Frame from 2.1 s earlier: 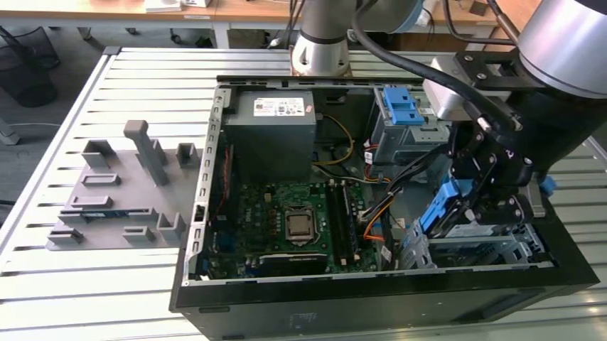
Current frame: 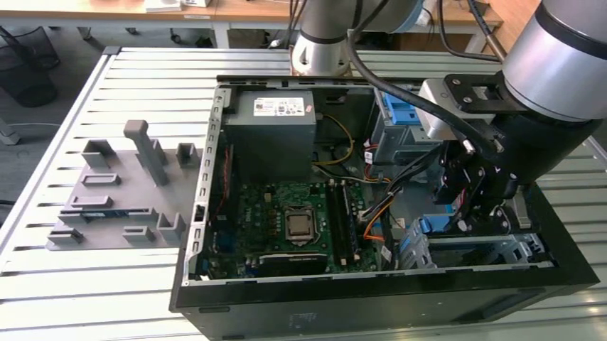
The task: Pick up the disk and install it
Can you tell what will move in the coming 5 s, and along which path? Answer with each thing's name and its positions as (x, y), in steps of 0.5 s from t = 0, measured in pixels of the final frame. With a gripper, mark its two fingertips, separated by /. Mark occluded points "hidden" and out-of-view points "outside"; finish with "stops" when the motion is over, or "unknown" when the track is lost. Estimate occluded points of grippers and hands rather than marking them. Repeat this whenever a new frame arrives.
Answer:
gripper: (444, 204)/(453, 228) (443, 203)/(453, 229) (445, 210)/(450, 223) (448, 216)/(448, 216) (448, 216)/(448, 217) (448, 216)/(448, 217) (449, 216)/(449, 217) (455, 216)/(455, 216) (463, 215)/(463, 216) (464, 214)/(464, 215) (468, 212)/(468, 213)

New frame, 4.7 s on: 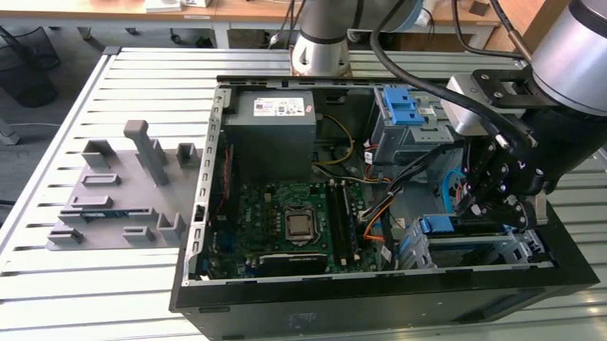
gripper: (465, 213)/(466, 214) (473, 212)/(473, 213) (486, 211)/(486, 211) (491, 210)/(491, 210) (494, 204)/(494, 204) (496, 200)/(497, 200) (501, 195)/(501, 195) (500, 188)/(500, 188) (498, 181)/(499, 181) (493, 171)/(493, 171) (492, 169)/(493, 170)

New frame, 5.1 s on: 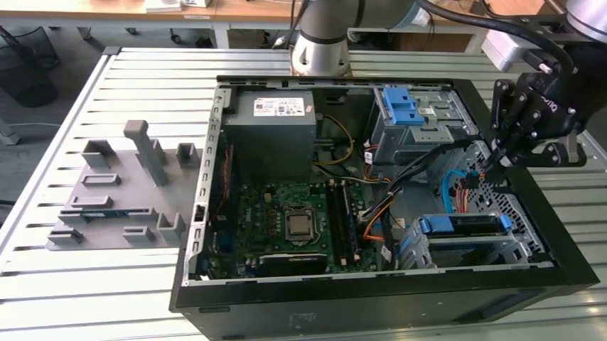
gripper: (493, 169)/(493, 170) (491, 167)/(494, 172) (488, 166)/(493, 176) (486, 168)/(492, 178) (486, 171)/(491, 180) (486, 173)/(491, 182) (488, 176)/(490, 180) (488, 176)/(491, 180) (486, 178)/(489, 182) (485, 183)/(487, 187) (486, 186)/(489, 191)

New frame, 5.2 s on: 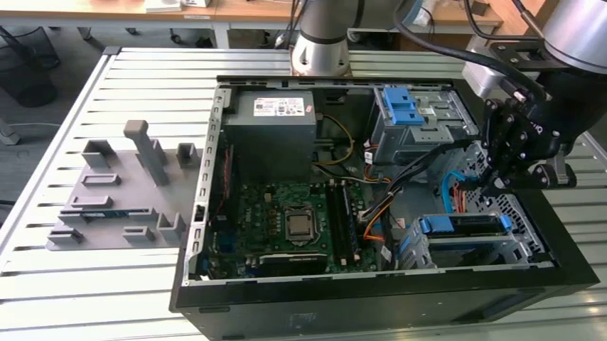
gripper: (487, 186)/(489, 191) (487, 185)/(490, 190) (487, 179)/(493, 189) (487, 177)/(492, 186) (486, 174)/(491, 184) (487, 172)/(492, 181) stops

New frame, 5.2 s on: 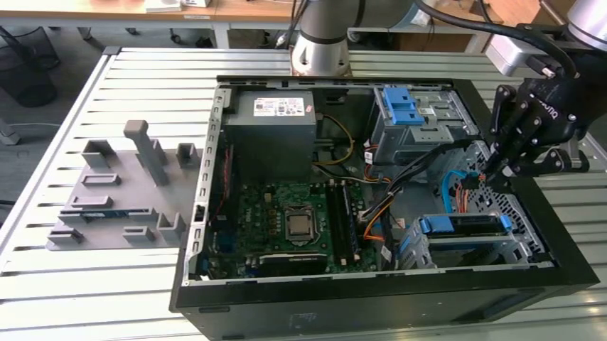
gripper: (490, 172)/(496, 181) (491, 175)/(494, 180) (491, 176)/(493, 180) (489, 177)/(492, 181) (491, 181)/(493, 185) (494, 187)/(496, 191) (492, 190)/(494, 195) (491, 191)/(493, 196) (492, 197)/(494, 201) (489, 198)/(491, 203) (488, 203)/(490, 207)

